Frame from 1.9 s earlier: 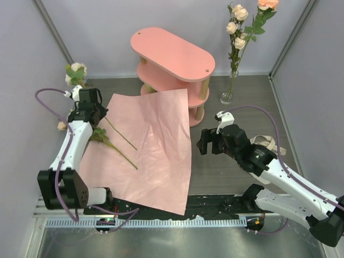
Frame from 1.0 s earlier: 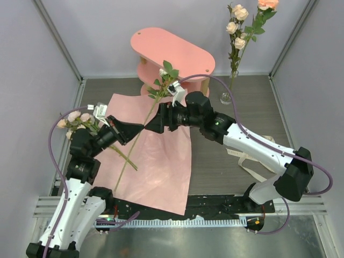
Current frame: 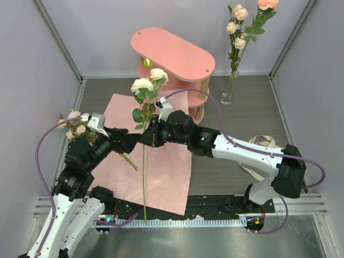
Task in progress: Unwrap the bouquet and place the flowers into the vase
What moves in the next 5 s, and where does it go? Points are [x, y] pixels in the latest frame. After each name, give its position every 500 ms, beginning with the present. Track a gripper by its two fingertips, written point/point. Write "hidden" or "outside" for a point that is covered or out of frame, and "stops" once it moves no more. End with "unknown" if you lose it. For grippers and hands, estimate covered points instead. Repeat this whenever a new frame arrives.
large cream rose stem: [146, 126] [196, 72] [248, 34] [263, 25] [261, 20] [256, 22] [250, 29] [245, 37] [241, 44] [235, 45] [228, 45]
robot's left gripper: [128, 130]/[140, 133] [112, 133]/[128, 131] [112, 133]/[129, 131] [113, 133]/[130, 131] [113, 133]/[131, 131] [113, 133]/[131, 131] [114, 133]/[131, 131] [114, 133]/[131, 131] [114, 133]/[131, 131] stops
robot's right gripper: [139, 139]/[139, 139] [168, 106]/[169, 106] [239, 52]/[240, 52] [271, 22]/[273, 22] [264, 10]/[265, 10] [260, 13]/[261, 13] [249, 32]/[250, 32] [243, 43]/[244, 43] [239, 52]/[240, 52] [233, 60]/[252, 64] [219, 113]/[236, 118]

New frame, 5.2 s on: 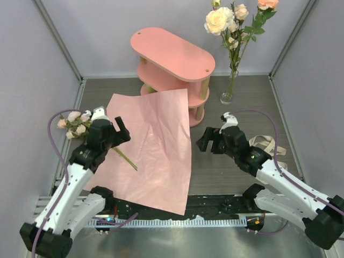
pink peony stem: [100, 139] [100, 139] [100, 139] [103, 136] [123, 118] [140, 104] [148, 110] [156, 115] [231, 95] [267, 62] [271, 37]
robot's left gripper: [110, 137]/[127, 131] [104, 141]/[110, 136] [106, 140]/[110, 137] [109, 141]/[109, 141] [108, 115]/[108, 115] [151, 126]/[151, 126] [156, 136]/[156, 136] [157, 140]/[158, 140] [151, 135]/[159, 142] stops
robot's right gripper: [198, 142]/[213, 143] [192, 150]/[208, 146] [196, 151]/[212, 145] [197, 151]/[212, 145] [195, 147]/[212, 142] [165, 141]/[178, 131] [151, 125]/[159, 120] [155, 118]/[155, 118] [213, 106]/[214, 106] [271, 70]/[271, 70] [273, 21]/[273, 21]

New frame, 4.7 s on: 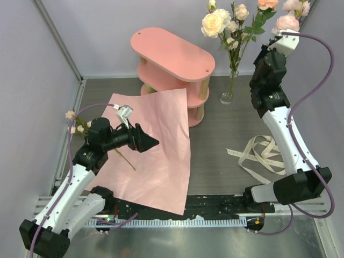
pink peony stem: [277, 43] [264, 31] [259, 29] [257, 30] [259, 30] [258, 31] [255, 33] [248, 40] [242, 50] [240, 55] [239, 55]
robot's right gripper: [271, 48]/[271, 48] [267, 16]/[267, 16] [260, 18]/[261, 18] [260, 18]/[261, 19] [264, 20]/[265, 20] [263, 22]/[263, 22] [259, 25]/[260, 26] [249, 40]/[250, 40] [241, 53]/[242, 53] [238, 59]/[242, 59] [238, 64]/[258, 71]

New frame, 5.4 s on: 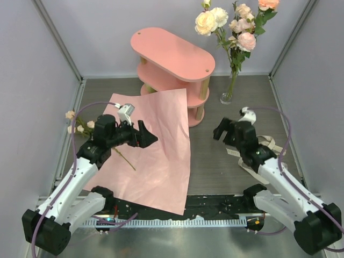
small peach spray rose stem: [98, 139] [98, 139] [98, 139] [98, 140] [94, 117] [124, 113] [153, 118] [158, 123] [160, 125] [161, 123] [217, 89]
robot's left gripper: [144, 134]/[157, 137] [106, 141]/[118, 131] [88, 135]/[98, 125] [95, 140]/[99, 136] [94, 129]/[95, 128] [138, 114]/[138, 114] [156, 129]/[156, 130] [160, 135]/[160, 136] [160, 136]/[160, 137] [159, 135]/[162, 139] [157, 133]/[162, 143]
robot's right gripper: [215, 131]/[232, 135] [205, 149]/[220, 151] [201, 148]/[216, 147] [200, 149]/[215, 147] [201, 148]/[216, 146] [175, 149]/[186, 141] [156, 135]/[165, 129] [156, 123]/[161, 121] [156, 128]/[162, 126] [160, 126]/[160, 126] [214, 109]/[214, 109]

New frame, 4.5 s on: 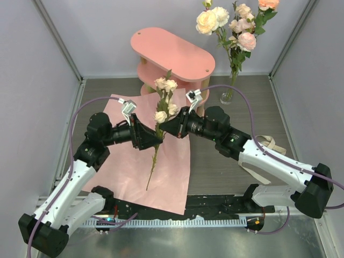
large cream rose stem: [221, 46] [221, 46] [221, 46] [221, 46] [221, 46] [223, 47] [225, 48] stops
small peach spray rose stem: [161, 123] [219, 88] [267, 54] [266, 36] [260, 33] [261, 35] [266, 37] [269, 39] [262, 39] [257, 38] [257, 36]
robot's right gripper: [161, 126]/[161, 126] [223, 106]/[224, 106] [264, 63]/[264, 63] [268, 27]/[268, 27] [259, 24]/[260, 25] [259, 25]/[259, 25] [264, 32]/[265, 32] [266, 40]/[267, 40] [263, 38]/[263, 39] [257, 35]/[257, 35] [259, 29]/[259, 29]

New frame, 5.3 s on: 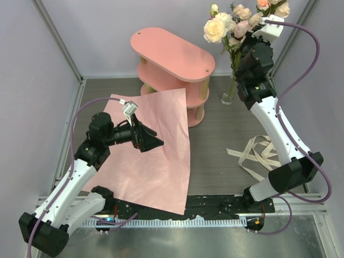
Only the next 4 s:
small peach spray rose stem: [257, 35] [255, 36] [254, 35] [252, 35] [250, 36] [248, 39] [246, 46] [245, 52] [245, 58]
robot's right gripper: [257, 30]/[257, 30] [255, 35]/[256, 35] [255, 38]/[256, 38] [256, 34]/[256, 34] [250, 40]/[250, 41] [248, 45]/[249, 45] [246, 51]/[246, 52] [243, 58]/[244, 58] [240, 60]/[244, 62]

